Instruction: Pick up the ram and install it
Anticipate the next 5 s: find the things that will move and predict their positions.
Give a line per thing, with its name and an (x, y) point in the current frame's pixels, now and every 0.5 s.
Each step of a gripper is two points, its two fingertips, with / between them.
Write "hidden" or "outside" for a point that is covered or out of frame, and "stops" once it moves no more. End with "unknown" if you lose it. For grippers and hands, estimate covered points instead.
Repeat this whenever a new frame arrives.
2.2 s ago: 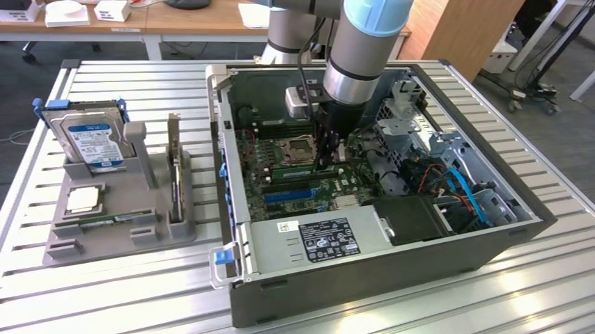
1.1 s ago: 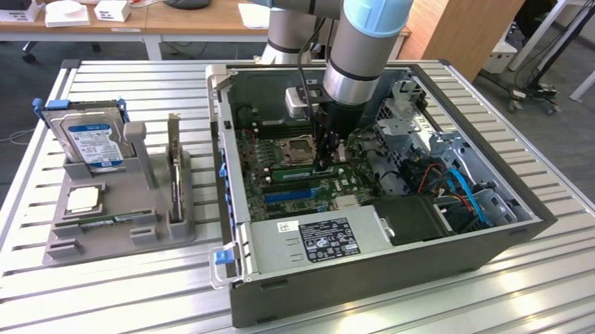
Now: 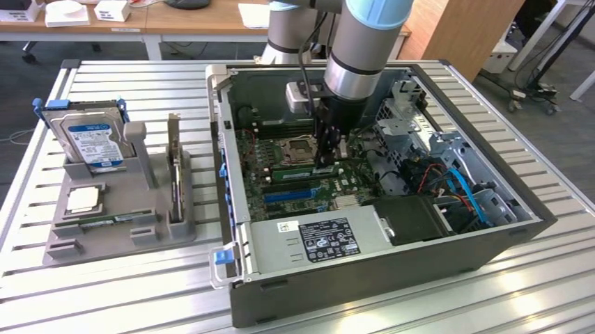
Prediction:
black robot gripper: (322, 169)/(321, 161) (322, 165)/(322, 158) (323, 162)/(322, 154) (324, 158)/(323, 151) (324, 157)/(324, 149) (324, 157)/(324, 150) (324, 155)/(324, 151) (325, 155)/(324, 152) (326, 155)/(325, 152) (333, 154)/(332, 152) (339, 154)/(338, 151)

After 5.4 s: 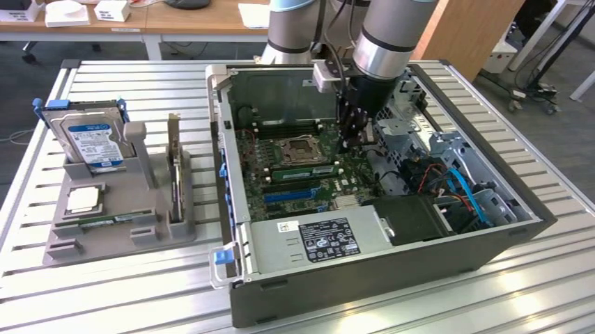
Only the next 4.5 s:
black robot gripper: (343, 153)/(342, 150) (343, 155)/(342, 153) (342, 157)/(341, 155) (341, 159)/(340, 156) (340, 159)/(339, 156) (339, 160)/(339, 157) stops

